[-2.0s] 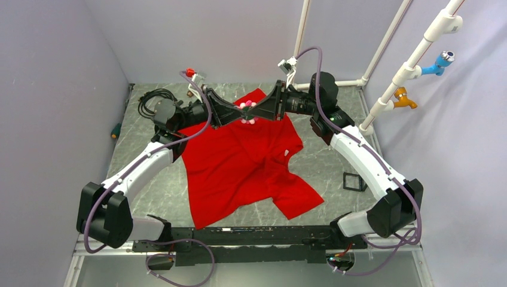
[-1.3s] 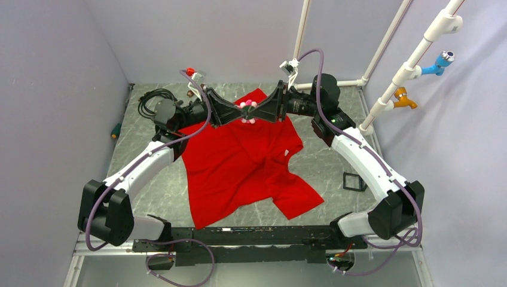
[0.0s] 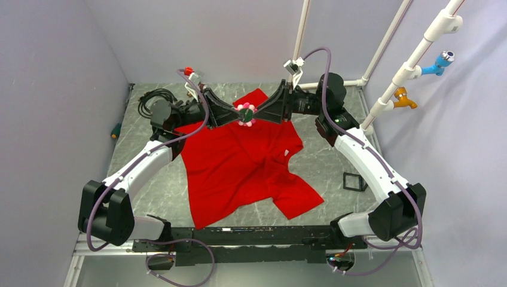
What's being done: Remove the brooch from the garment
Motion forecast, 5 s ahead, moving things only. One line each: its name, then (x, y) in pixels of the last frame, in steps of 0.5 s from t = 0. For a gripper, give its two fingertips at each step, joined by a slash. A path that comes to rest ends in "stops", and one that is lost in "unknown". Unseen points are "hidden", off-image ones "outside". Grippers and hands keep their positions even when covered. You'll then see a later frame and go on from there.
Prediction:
pink flower brooch: (246, 114) (246, 115) (248, 117) (273, 123) (297, 141) (329, 159) (349, 175) hidden hidden hidden hidden
robot's left gripper: (244, 114)/(244, 114) (245, 114)/(245, 114) (245, 113)/(245, 117) (239, 115)/(242, 126) (232, 126)/(240, 138) (224, 130)/(234, 141) (214, 129)/(228, 140) stops
robot's right gripper: (252, 115)/(253, 111) (252, 115)/(252, 115) (254, 116)/(254, 116) (279, 122)/(279, 122) (302, 138)/(302, 138) (331, 158)/(331, 158) (352, 176)/(352, 176) (359, 176)/(359, 176) stops

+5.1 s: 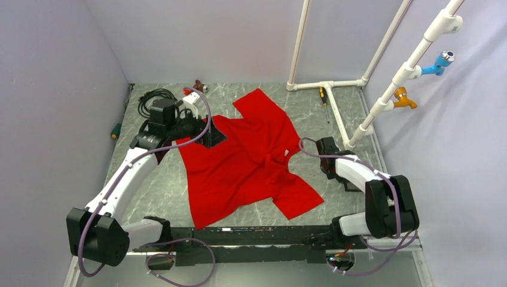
robot's left gripper: (212, 128)/(227, 137) (212, 127)/(226, 135) (213, 127)/(226, 136) (202, 128)/(215, 141) (182, 131)/(193, 145) (177, 120)/(184, 129) (170, 124)/(175, 131) (155, 123)/(161, 132) (170, 114)/(180, 130) (217, 184)/(214, 199) (212, 198)/(208, 208)
robot's right gripper: (356, 177)/(357, 177) (350, 182)/(356, 178) (340, 182)/(354, 173) (318, 154)/(334, 143) (298, 141)/(308, 134) (285, 117)/(293, 110) (278, 117)/(285, 109) (277, 110)/(285, 101) (276, 105)/(290, 93) (281, 157)/(286, 151) (283, 165)/(288, 160)

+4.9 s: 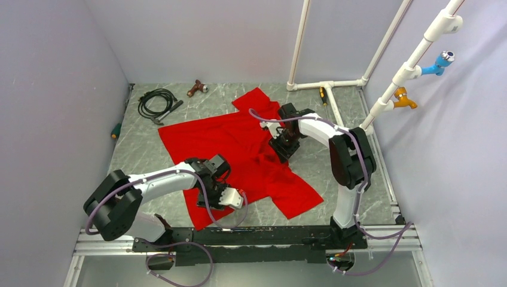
robot's left gripper: (212, 198)/(209, 208) (210, 197)/(206, 207) (203, 199)/(198, 209) (193, 201)/(187, 212) (192, 175)/(190, 194) (183, 151)/(191, 166) (178, 146)/(187, 158) (175, 145)/(185, 157) (171, 146)/(183, 160) (155, 123)/(171, 135) (151, 123)/(168, 135)
robot's right gripper: (282, 163)/(286, 158) (293, 162)/(297, 157) (311, 156)/(315, 150) (319, 156)/(324, 148) (309, 153)/(317, 137) (304, 206)/(301, 192) (300, 205)/(299, 202) (295, 224)/(295, 223) (279, 194)/(276, 184) (275, 124)/(280, 117) (272, 104)/(276, 100)

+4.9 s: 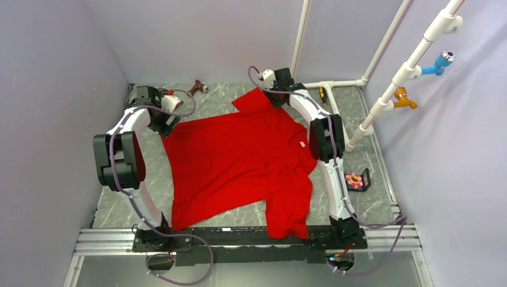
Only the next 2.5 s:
robot's left gripper: (151, 122)/(168, 134) (151, 125)/(167, 138) (148, 124)/(163, 136) (149, 123)/(165, 135) (146, 94)/(166, 105) (149, 101)/(171, 110)
robot's right gripper: (272, 105)/(276, 102) (270, 104)/(273, 100) (269, 95)/(272, 91) (267, 93)/(274, 83) (264, 65)/(279, 51) (276, 90)/(296, 76)

